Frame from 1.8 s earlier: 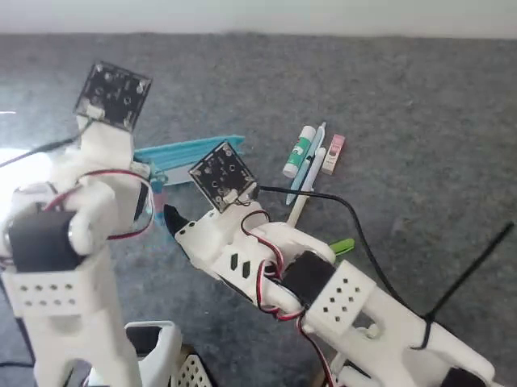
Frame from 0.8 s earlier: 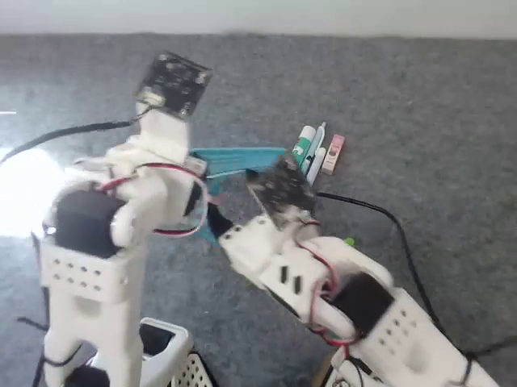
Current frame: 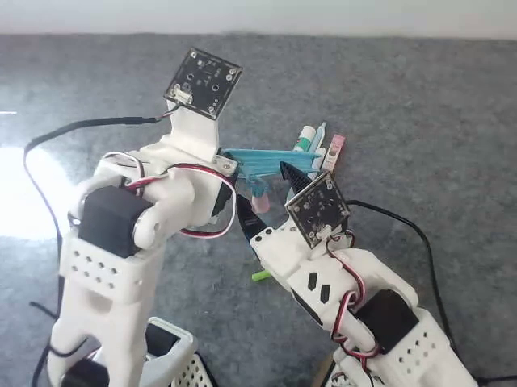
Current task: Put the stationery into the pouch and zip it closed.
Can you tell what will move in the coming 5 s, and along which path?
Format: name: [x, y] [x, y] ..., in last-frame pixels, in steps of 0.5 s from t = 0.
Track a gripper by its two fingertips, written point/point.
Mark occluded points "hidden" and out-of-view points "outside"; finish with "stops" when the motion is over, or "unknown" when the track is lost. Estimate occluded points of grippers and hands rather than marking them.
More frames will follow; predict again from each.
blue-trimmed mesh zipper pouch: [230, 164] [210, 170] [193, 186] [177, 188] [149, 184] [145, 180] [147, 165] [158, 157] [176, 154] [189, 150] [192, 152]
left gripper: [208, 160]/[217, 163] [191, 156]/[200, 158] [184, 161]/[192, 164] [160, 172]/[171, 174] [128, 193]/[155, 200] [126, 189]/[142, 193] [128, 183]/[139, 185] [130, 179]/[138, 181] [131, 177]/[139, 178] [135, 182]/[143, 182] [136, 189]/[144, 189]
right gripper: [238, 195]/[281, 162] [241, 206]/[280, 176] [235, 223]/[265, 196] [220, 228]/[245, 206] [199, 210]/[212, 198] [192, 203]/[202, 195] [193, 200]/[201, 193] [215, 195]/[222, 188] [250, 188]/[257, 182] [264, 194]/[270, 189] [271, 193]/[278, 187]

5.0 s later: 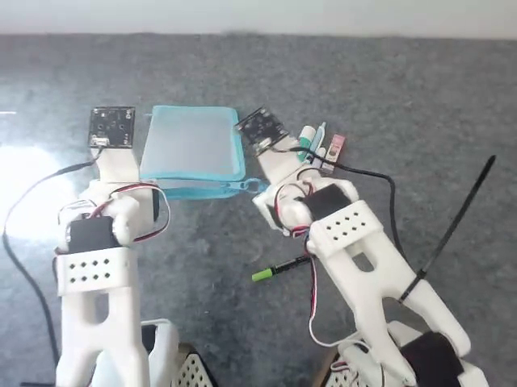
green and black highlighter: [304, 260] [304, 260] [304, 260] [304, 260] [304, 260] [312, 254] [323, 245] [326, 224] [309, 173] [346, 216] [347, 225]
left gripper: [136, 189]/[144, 189] [138, 193]/[146, 193] [139, 197]/[148, 197] [140, 198]/[148, 198] [140, 198]/[148, 198] [140, 199]/[148, 199] [140, 199]/[148, 199] [141, 199]/[149, 199] stops
right gripper: [271, 193]/[278, 187] [263, 210]/[276, 202] [316, 204]/[340, 194] [326, 224]/[350, 218] [311, 242]/[338, 241] [317, 233]/[339, 234] [330, 219]/[345, 220] [333, 192]/[344, 193] [309, 144]/[327, 141] [334, 204]/[350, 193] [337, 219]/[354, 207]

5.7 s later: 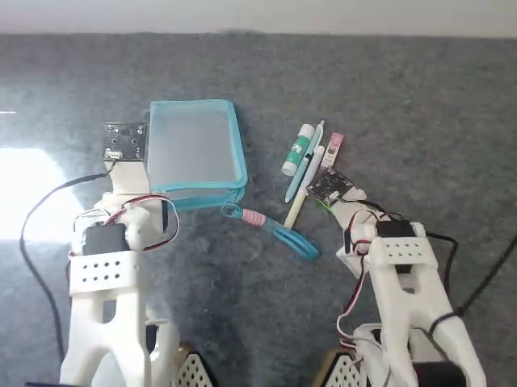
blue-trimmed mesh zipper pouch: [195, 154] [195, 154] [195, 154] [198, 147] [203, 136] [208, 137] [209, 140] [216, 139] [215, 145] [191, 146] [182, 145]
green and black highlighter: [348, 236] [350, 237] [340, 220] [292, 208] [257, 202] [255, 196] [242, 180] [232, 155] [222, 135] [192, 135] [180, 131]
left gripper: [145, 200]/[153, 200] [145, 200]/[153, 200] [145, 200]/[153, 200] [148, 192]/[156, 192] [155, 181]/[163, 181] [160, 185]/[168, 185] [167, 192]/[175, 193] [176, 194]/[184, 195] [164, 192]/[172, 192] [137, 186]/[145, 186] [130, 189]/[138, 189]
right gripper: [341, 240]/[359, 227] [347, 241]/[355, 235] [337, 224]/[345, 218] [291, 213]/[299, 207] [257, 208]/[263, 200] [254, 201]/[261, 193] [241, 184]/[249, 176] [226, 161]/[240, 150] [228, 148]/[247, 135] [295, 179]/[314, 170] [301, 189]/[319, 184]

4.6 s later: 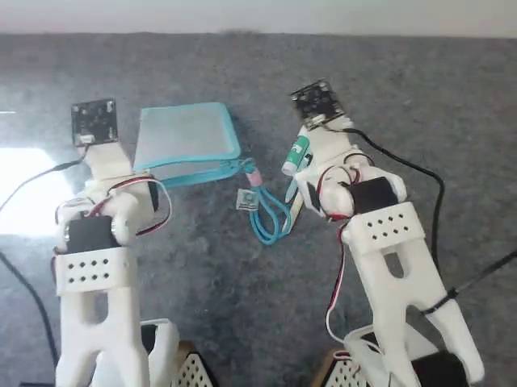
green and black highlighter: [187, 135] [179, 131] [179, 131] [179, 131] [179, 131] [179, 128] [181, 125] [182, 124] [183, 125] [188, 128] [189, 128]
white pen: [305, 190] [305, 190] [303, 191] [301, 191] [295, 185] [276, 196] [251, 217] [240, 206] [221, 181] [201, 163] [193, 150]
light blue pen: [305, 162] [305, 162] [305, 162] [303, 162] [295, 159] [291, 158] [291, 158] [291, 158] [291, 158] [291, 158] hidden
green and white glue stick: [297, 150] [297, 150] hidden hidden hidden [280, 145] [280, 145] [280, 145] hidden hidden hidden
left gripper: [132, 185]/[140, 185] [130, 190]/[138, 189] [130, 190]/[138, 189] [130, 190]/[138, 189] [130, 190]/[138, 189] [135, 190]/[143, 189] [144, 190]/[152, 189] [145, 189]/[153, 189] [147, 190]/[155, 189] [157, 192]/[165, 192] [158, 193]/[166, 193]
right gripper: [309, 185]/[328, 177] [299, 190]/[317, 186] [297, 191]/[310, 188] [295, 191]/[304, 189] [292, 188]/[300, 185] [275, 202]/[282, 196] [253, 224]/[259, 217] [243, 213]/[249, 205] [222, 187]/[230, 179] [205, 164]/[220, 153] [251, 151]/[268, 141]

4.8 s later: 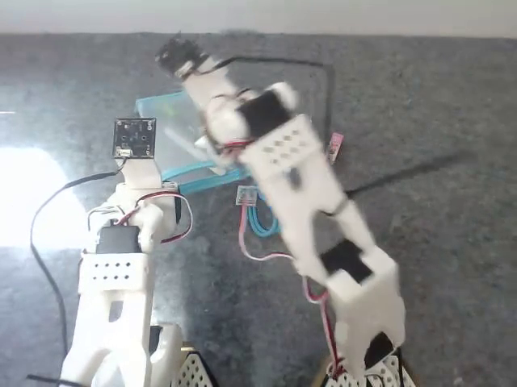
blue-trimmed mesh zipper pouch: [193, 142] [194, 142] [194, 142] [191, 145] [181, 147] [183, 146] [186, 145] [187, 144] [188, 144] [187, 144] [180, 143]
green and black highlighter: [189, 128] [190, 128] [190, 128] [188, 137] [180, 141] [182, 136] [184, 132] [186, 129] [186, 129] [184, 129] [175, 129]
white pen: [194, 150] [192, 150] [192, 150] [187, 148] [172, 145] [173, 139] [175, 133] [176, 130] [176, 130] [174, 130] [165, 129]
light blue pen: hidden [291, 158] [291, 158] [290, 158] [287, 164] [282, 179] [278, 194] [269, 213] [250, 218] [224, 185] [205, 162]
left gripper: [158, 193]/[166, 193] [158, 193]/[166, 193] [158, 193]/[166, 193] [141, 181]/[149, 181] [127, 177]/[135, 175] [136, 182]/[144, 181] [145, 188]/[153, 187] [150, 191]/[158, 190] stops
right gripper: [210, 150]/[226, 138] [312, 152]/[331, 146] [296, 164]/[314, 160] [285, 162]/[300, 159] [281, 168]/[291, 165] [278, 184]/[287, 180] [275, 200]/[283, 195] [269, 219]/[276, 212] [250, 223]/[257, 217] [226, 191]/[234, 184] [211, 166]/[225, 156]

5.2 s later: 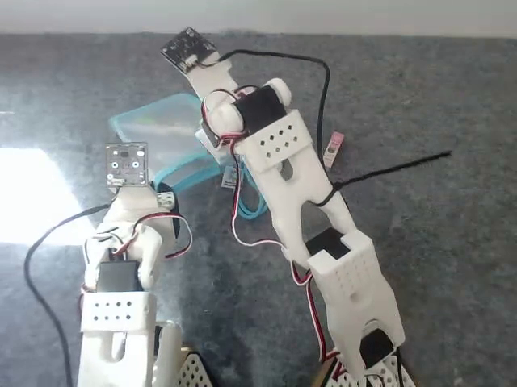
blue-trimmed mesh zipper pouch: [177, 143] [193, 150] [189, 151] [171, 145] [164, 142] [170, 143] [175, 147] [171, 148] [163, 145] [157, 151] [152, 160]
green and black highlighter: [172, 129] [188, 143] [187, 153] [171, 154] [165, 150] [170, 151] [173, 160] [169, 165] [164, 163] [161, 163] [159, 165]
white pen: [162, 129] [179, 144] [180, 153] [166, 152] [161, 150] [166, 151] [169, 158] [166, 163] [160, 160] [157, 161] [154, 163]
light blue pen: [198, 152] [212, 155] [207, 151] [188, 145] [178, 140] [183, 141] [186, 148] [182, 150] [174, 147] [169, 153] [164, 161]
left gripper: [150, 191]/[158, 190] [146, 176]/[154, 175] [128, 160]/[136, 159] [109, 153]/[117, 152] [106, 157]/[114, 155] [111, 156]/[120, 154] [114, 151]/[122, 149] [111, 148]/[119, 146] [105, 153]/[113, 151] [102, 164]/[110, 163] [100, 177]/[108, 176]
right gripper: [205, 156]/[221, 145] [273, 151]/[293, 143] [327, 167]/[347, 161] [340, 189]/[359, 184] [334, 199]/[354, 193] [329, 207]/[348, 199] [326, 211]/[345, 202] [326, 214]/[345, 205] [328, 213]/[347, 204] [326, 188]/[345, 181] [322, 157]/[342, 153]

